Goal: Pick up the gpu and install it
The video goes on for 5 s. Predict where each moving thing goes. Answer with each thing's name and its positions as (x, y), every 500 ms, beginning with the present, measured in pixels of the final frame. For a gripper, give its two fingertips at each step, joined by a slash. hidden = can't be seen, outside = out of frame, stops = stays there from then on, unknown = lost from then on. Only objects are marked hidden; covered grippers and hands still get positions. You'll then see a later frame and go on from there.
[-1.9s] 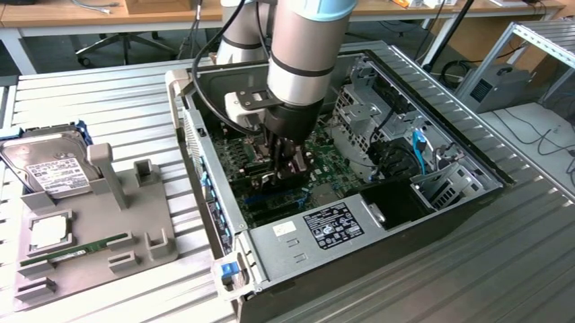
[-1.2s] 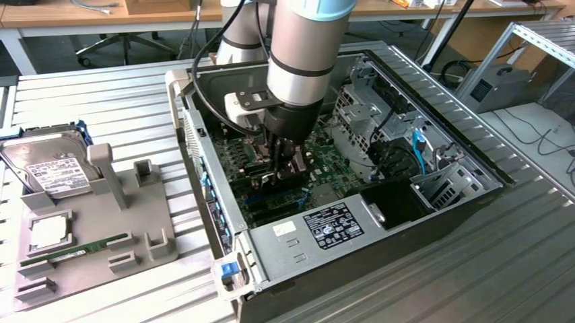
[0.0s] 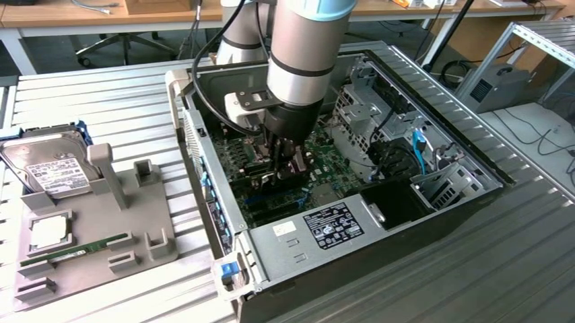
gripper: (276, 170)/(280, 177) (276, 170)/(280, 177) (276, 171)/(280, 178) (276, 172)/(279, 179) (274, 172)/(277, 179) (271, 172)/(275, 180) (271, 172)/(275, 180) (268, 166)/(278, 185) (268, 161)/(279, 183) (270, 152)/(281, 174) (272, 142)/(283, 164)

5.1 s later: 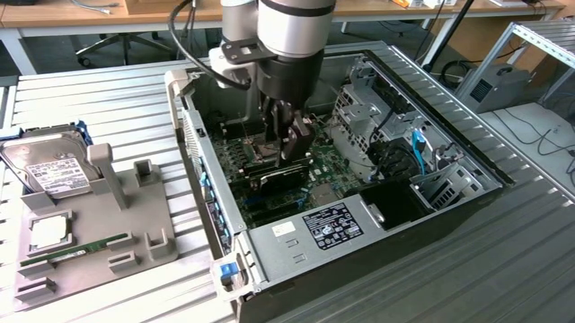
gripper: (272, 139)/(283, 162) (273, 131)/(285, 154) (273, 131)/(285, 153) (273, 131)/(285, 153) (274, 131)/(285, 153) (278, 141)/(280, 145) (279, 143)/(279, 143) (279, 143)/(279, 143) (279, 143)/(279, 143) (275, 145)/(276, 145) (274, 150)/(274, 150)

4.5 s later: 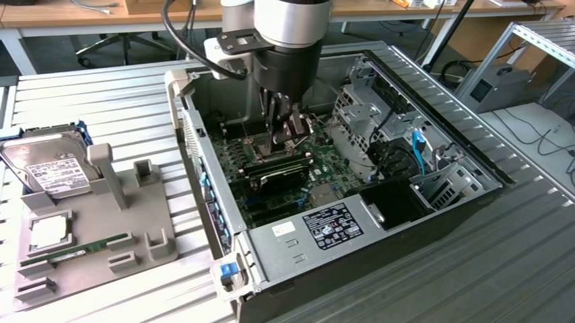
gripper: (275, 145)/(276, 145) (274, 150)/(274, 150) (273, 156)/(273, 156) (273, 159)/(273, 159) (275, 161)/(275, 161) (273, 160)/(273, 160) (272, 163)/(272, 164) (271, 165)/(271, 165) stops

